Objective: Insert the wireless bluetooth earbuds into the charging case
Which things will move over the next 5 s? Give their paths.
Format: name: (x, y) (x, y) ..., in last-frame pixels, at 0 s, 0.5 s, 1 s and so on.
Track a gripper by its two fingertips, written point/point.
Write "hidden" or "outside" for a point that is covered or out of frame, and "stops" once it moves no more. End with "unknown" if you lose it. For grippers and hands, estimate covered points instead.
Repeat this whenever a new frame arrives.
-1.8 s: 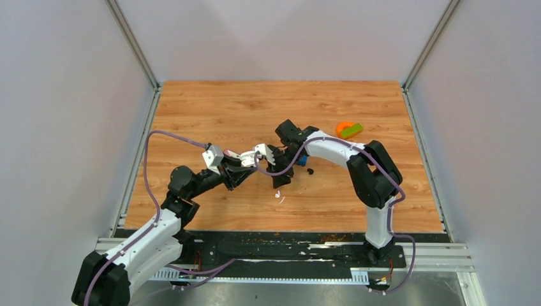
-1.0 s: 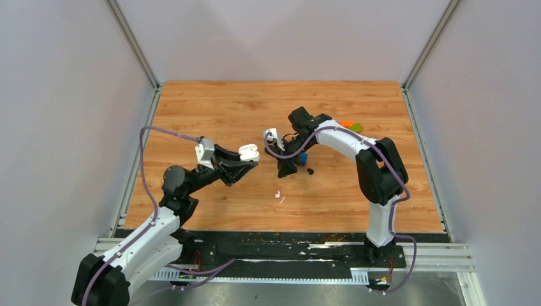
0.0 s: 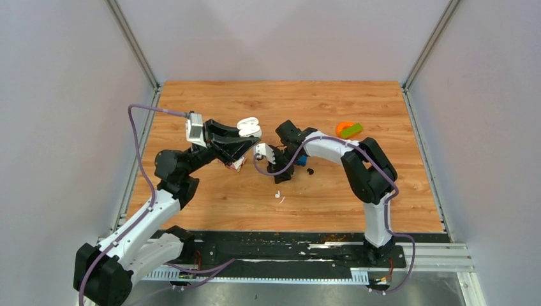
robot's right gripper: (276, 183)/(276, 175) (277, 187)/(276, 179) (281, 189)/(280, 181) (285, 194)/(284, 185) (277, 184)/(277, 177) (281, 191)/(280, 184) (281, 194)/(280, 187) (279, 200)/(278, 193) (276, 201)/(274, 194) stops

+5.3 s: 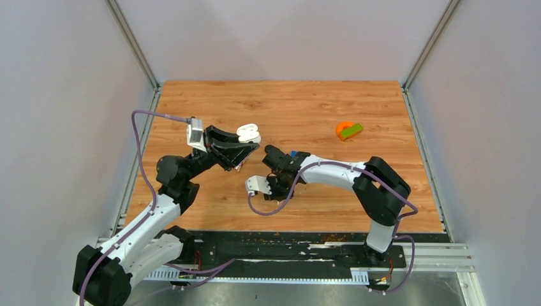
white charging case: (249, 134) (249, 117) (248, 120) (247, 124) (245, 128) (245, 128) (245, 128) (245, 128) (247, 131) (254, 139) (272, 157)
white earbud: hidden (282, 197) hidden hidden hidden (280, 197) hidden hidden hidden hidden (283, 178)
robot's left gripper: (257, 138)/(258, 143) (257, 121)/(260, 125) (252, 129)/(255, 133) (252, 131)/(255, 135) (252, 131)/(255, 136) (253, 132)/(255, 137) (253, 132)/(255, 137) (253, 132)/(255, 137) (253, 132)/(255, 136) (259, 144)/(262, 147) (274, 160)/(277, 165)
robot's right gripper: (279, 200)/(279, 196) (289, 185)/(289, 181) (288, 198)/(289, 193) (284, 203)/(285, 196) (283, 204)/(286, 199) (284, 195)/(283, 187) (283, 200)/(281, 192) (282, 204)/(280, 198) (282, 210)/(281, 206) (284, 196)/(284, 193) (285, 181)/(285, 180)

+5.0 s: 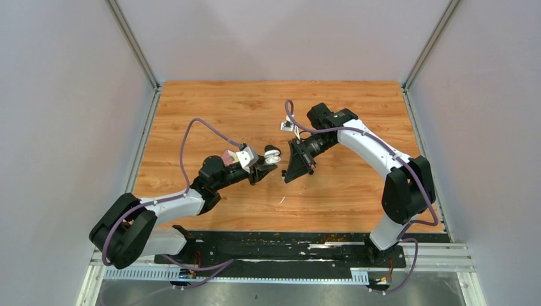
white charging case: (272, 157) (276, 163) (278, 167) stops
robot's left gripper: (274, 160)/(277, 165) (279, 167)/(281, 173) (281, 169)/(283, 175) stops
robot's right gripper: (285, 181)/(285, 180) (283, 172)/(282, 172) (281, 169)/(281, 169) (279, 169)/(280, 169) (278, 171)/(278, 171) (277, 172)/(277, 172) (277, 173)/(277, 173) (277, 173)/(277, 173) (276, 172)/(277, 172) (277, 172)/(278, 171) (279, 170)/(281, 168)

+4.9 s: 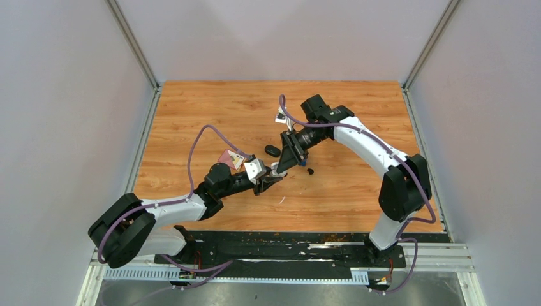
white charging case: (279, 170) (278, 167) (280, 164) (281, 165) (281, 166) (281, 167) (280, 167) (276, 160) (260, 171) stops
robot's left gripper: (280, 172)/(283, 177) (282, 169)/(284, 174) (284, 166)/(286, 172) (286, 169)/(287, 174) (286, 170)/(288, 175) (286, 171)/(288, 176) (285, 170)/(287, 175) (276, 158)/(280, 161) (257, 174)/(261, 174) (261, 177)/(266, 177) (239, 167)/(251, 167)
robot's right gripper: (278, 171)/(280, 169) (280, 164)/(282, 161) (294, 154)/(296, 146) (288, 163)/(290, 151) (282, 168)/(283, 155) (281, 169)/(281, 156) (284, 177)/(282, 164) (298, 156)/(303, 143) (324, 152)/(337, 142) (325, 151)/(340, 143) (316, 149)/(327, 140)

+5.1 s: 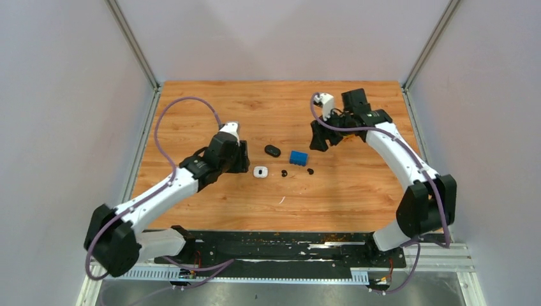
black charging case: (272, 150) (272, 150) (272, 150) (274, 151) (278, 153) hidden (286, 164) (284, 164) (282, 173) (282, 186) (283, 185)
robot's left gripper: (237, 162)/(249, 163) (224, 171)/(237, 171) (228, 171)/(241, 172) (230, 172)/(242, 173) (252, 168)/(262, 171) (272, 166)/(280, 170) (280, 163)/(287, 166) (287, 163)/(290, 164) (287, 169)/(290, 171) (279, 181)/(280, 187) (280, 183)/(282, 188)
robot's right gripper: (310, 147)/(320, 139) (278, 153)/(286, 142) (276, 155)/(283, 144) (275, 155)/(278, 149) (289, 150)/(292, 141) (294, 166)/(295, 155) (294, 168)/(295, 158) (294, 171)/(295, 160) (297, 180)/(297, 163) (301, 186)/(298, 173) (290, 194)/(287, 183)

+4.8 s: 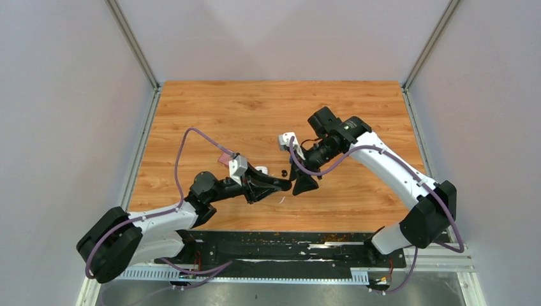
black charging case: (283, 184) (284, 185) (279, 193) (278, 195) (286, 188) (297, 175) (300, 174) (302, 175) (303, 177) (304, 179) (305, 181)
robot's left gripper: (280, 181)/(281, 187) (280, 182)/(281, 187) (268, 162)/(275, 176) (262, 172)/(264, 188) (272, 187)/(277, 200) (298, 184)/(301, 195) (301, 183)/(304, 195) (299, 180)/(302, 193) (304, 181)/(306, 191) stops
robot's right gripper: (293, 193)/(290, 181) (287, 189)/(286, 183) (285, 196)/(284, 193) (286, 199)/(284, 196) (298, 187)/(298, 182) (305, 178)/(304, 173) (309, 180)/(308, 175) (310, 179)/(309, 174) (311, 183)/(310, 177) stops

